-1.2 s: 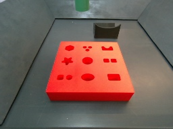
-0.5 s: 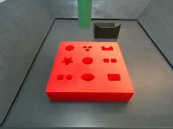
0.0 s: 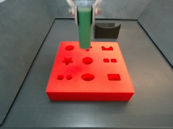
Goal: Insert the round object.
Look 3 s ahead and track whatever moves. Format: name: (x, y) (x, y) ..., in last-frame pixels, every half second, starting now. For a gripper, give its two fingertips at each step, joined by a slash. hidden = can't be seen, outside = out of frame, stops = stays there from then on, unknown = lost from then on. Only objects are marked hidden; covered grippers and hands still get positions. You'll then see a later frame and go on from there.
green cylinder: (85, 28) (88, 45) (89, 45) (91, 46) (87, 48) (86, 52) (86, 57)
gripper: (92, 24)/(77, 24) (94, 40)/(81, 41) (96, 41)/(83, 41) (97, 42)/(84, 43) (93, 43)/(81, 43) (94, 45)/(81, 45) (92, 52)/(80, 53)

